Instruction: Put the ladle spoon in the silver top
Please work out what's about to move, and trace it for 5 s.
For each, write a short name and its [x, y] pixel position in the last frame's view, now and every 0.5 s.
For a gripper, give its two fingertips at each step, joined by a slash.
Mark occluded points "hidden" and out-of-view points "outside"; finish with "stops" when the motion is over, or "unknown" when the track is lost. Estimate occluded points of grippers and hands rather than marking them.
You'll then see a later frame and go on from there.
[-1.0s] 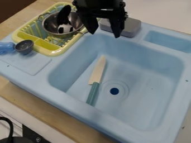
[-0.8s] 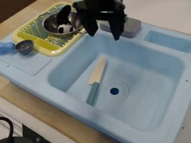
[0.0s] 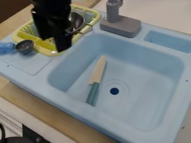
blue-handled gray ladle: [16, 47] [16, 47] [16, 47] [16, 47] [16, 47] [16, 45] [17, 41] [17, 35] [19, 18] [39, 13] [47, 11]
black robot gripper: [45, 39]/[62, 51] [22, 34]/[24, 49] [11, 31]/[6, 48] [12, 35]/[5, 52] [10, 43]/[5, 56] [8, 45]/[7, 55] [8, 42]/[9, 51] [8, 36]/[12, 45] [12, 22]/[20, 27] [31, 19]/[41, 22] [40, 18]/[50, 19]

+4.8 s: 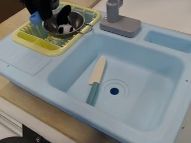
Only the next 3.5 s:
blue-handled gray ladle: [44, 11] [50, 11] [50, 15] [51, 17] [52, 19] stops
black robot gripper: [36, 18]/[47, 19] [43, 18]/[54, 20] [43, 21]/[54, 22] [42, 23]/[58, 22] [38, 22]/[61, 21] [39, 20]/[61, 22] [48, 23]/[66, 31] [62, 34]/[72, 46]

